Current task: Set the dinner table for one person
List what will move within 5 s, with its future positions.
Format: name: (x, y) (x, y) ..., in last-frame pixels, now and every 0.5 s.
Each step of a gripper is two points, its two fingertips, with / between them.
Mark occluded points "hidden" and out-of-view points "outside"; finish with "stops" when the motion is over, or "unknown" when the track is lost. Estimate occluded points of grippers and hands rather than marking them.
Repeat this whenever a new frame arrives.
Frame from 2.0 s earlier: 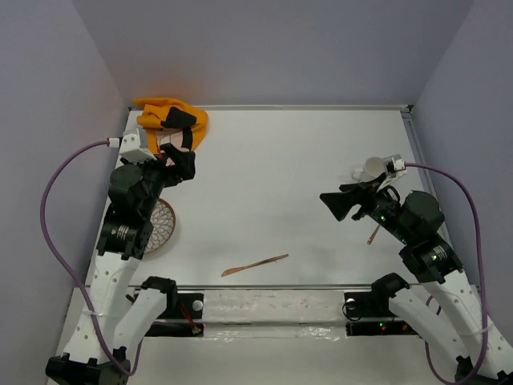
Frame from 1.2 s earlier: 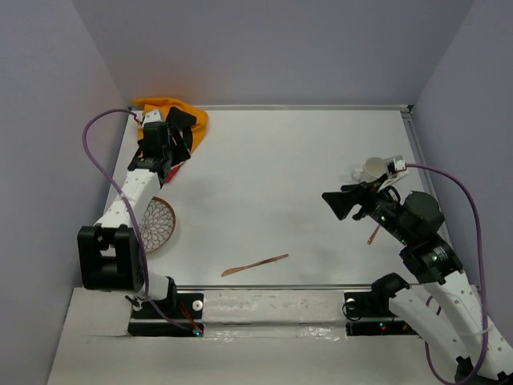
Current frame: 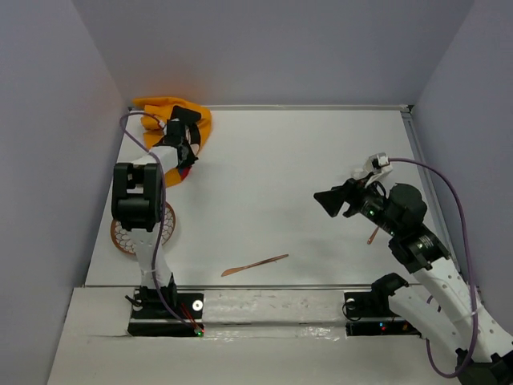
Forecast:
orange Mickey Mouse placemat: (174, 136) (245, 160) (256, 165) (256, 165) (256, 165) (256, 165) (255, 164) (254, 164) (258, 157) (258, 143) (266, 119)
robot's left gripper: (192, 162)/(192, 162) (277, 154)/(292, 145) (207, 171)/(221, 159) (196, 181)/(206, 172) (198, 174)/(203, 170) (200, 169)/(200, 169) (196, 148)/(196, 148) (198, 143)/(198, 143) (189, 113)/(189, 113) (150, 84)/(150, 84) (167, 73)/(167, 73)
robot's right gripper: (313, 194)/(328, 188) (308, 191)/(325, 188) (312, 189)/(326, 189) (312, 193)/(325, 192) (312, 193)/(325, 193) (314, 197)/(329, 198) (319, 201)/(330, 203) (324, 206)/(324, 206) (340, 150)/(340, 150) (381, 108)/(381, 108) (361, 66)/(361, 66)

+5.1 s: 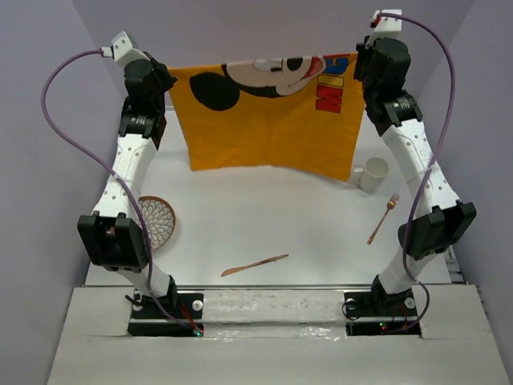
orange Mickey Mouse placemat: (268, 115) (268, 112) (264, 156) (265, 164) (265, 171) (266, 176) stops
white mug: (372, 174) (372, 174) (372, 174) (372, 174) (372, 174) (372, 174) (372, 174) (371, 174) (364, 160) (329, 117) (325, 138)
robot's left gripper: (163, 64)/(163, 64) (173, 116)/(173, 116) (182, 180)/(182, 180) (180, 188)/(180, 188) (178, 199)/(180, 197) (170, 190)/(181, 182) (176, 171)/(201, 176) (191, 181)/(215, 191) (192, 185)/(217, 195) (190, 185)/(215, 193) (189, 185)/(214, 192)
robot's right gripper: (369, 53)/(369, 53) (362, 117)/(362, 117) (344, 188)/(344, 188) (345, 198)/(345, 198) (346, 204)/(352, 206) (347, 186)/(361, 191) (376, 150)/(395, 160) (385, 166)/(396, 173) (384, 165)/(384, 165) (346, 114)/(346, 114) (341, 132)/(341, 132)

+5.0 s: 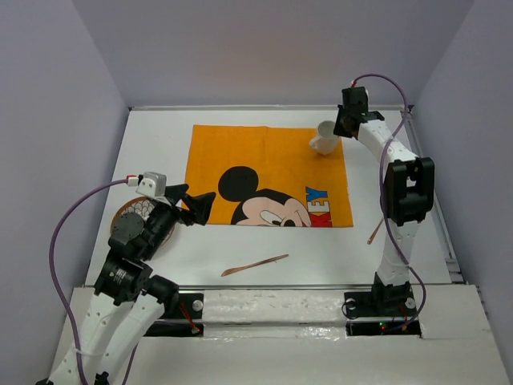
flower-patterned plate: (143, 226) (143, 226) (143, 226) (143, 226) (143, 226) (143, 227) (145, 227) (158, 219) (212, 176) (255, 168) (264, 175)
robot's left gripper: (189, 185)/(214, 192) (187, 184)/(213, 191) (169, 177)/(197, 181) (140, 170)/(168, 168) (147, 175)/(174, 172) (152, 177)/(180, 175) (148, 174)/(177, 172) (137, 164)/(168, 165) (166, 173)/(194, 175) (177, 177)/(203, 180) (176, 176)/(202, 179)
robot's right gripper: (341, 132)/(341, 132) (332, 127)/(349, 131) (262, 128)/(281, 127) (185, 214)/(201, 212) (166, 223)/(178, 223) (161, 223)/(167, 224) (166, 226)/(166, 226) (180, 213)/(180, 213) (251, 175)/(252, 175) (283, 174)/(283, 174) (279, 183)/(282, 186)

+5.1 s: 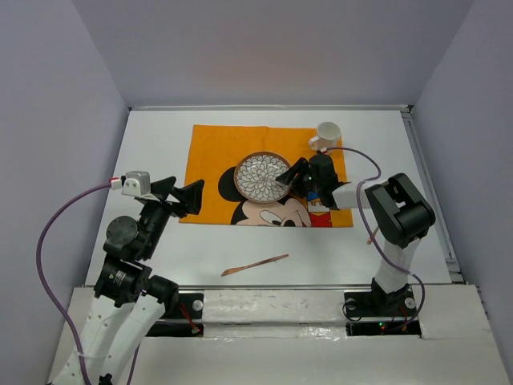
copper knife: (254, 265) (254, 265) (254, 265) (254, 264) (252, 263) (248, 258) (284, 212) (308, 180) stops
robot's left gripper: (176, 176)/(202, 179) (173, 177)/(200, 182) (174, 177)/(200, 182) (173, 177)/(200, 181) (174, 177)/(201, 181) (174, 177)/(201, 181) (175, 176)/(202, 181) (175, 176)/(202, 181) (176, 176)/(203, 182) (177, 176)/(203, 183) (172, 181)/(198, 191)
robot's right gripper: (276, 179)/(283, 186) (286, 183)/(300, 191) (261, 250)/(276, 242) (258, 268)/(272, 253) (260, 268)/(263, 264) (256, 266)/(256, 266) (292, 193)/(292, 193) (310, 187)/(310, 187) (308, 183)/(308, 183) (304, 177)/(318, 178) (362, 204)/(373, 213)

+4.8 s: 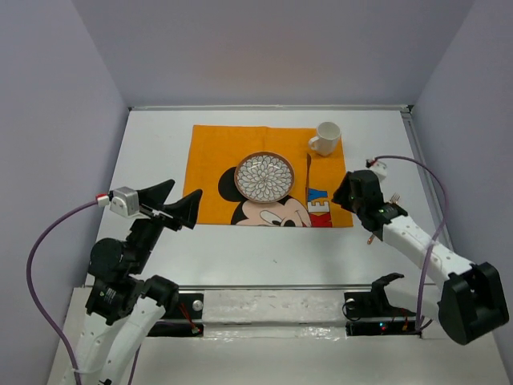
copper fork: (384, 217) (384, 217) (384, 217) (383, 215) (332, 186) (236, 165) (216, 183) stops
robot's left gripper: (174, 179)/(200, 188) (170, 184)/(196, 194) (172, 186)/(197, 199) (173, 188)/(198, 201) (177, 186)/(202, 198) (176, 180)/(203, 188) (177, 179)/(204, 186) (178, 179)/(204, 186) (179, 179)/(206, 186) (171, 178)/(198, 181) (158, 173)/(187, 171)
robot's right gripper: (336, 193)/(349, 198) (379, 217)/(385, 225) (384, 217)/(390, 223) (385, 214)/(385, 214) (345, 182)/(345, 182) (238, 158)/(238, 158) (216, 174)/(216, 174) (217, 176)/(217, 176) (210, 174)/(225, 176) (212, 163)/(237, 163) (293, 170)/(314, 158)

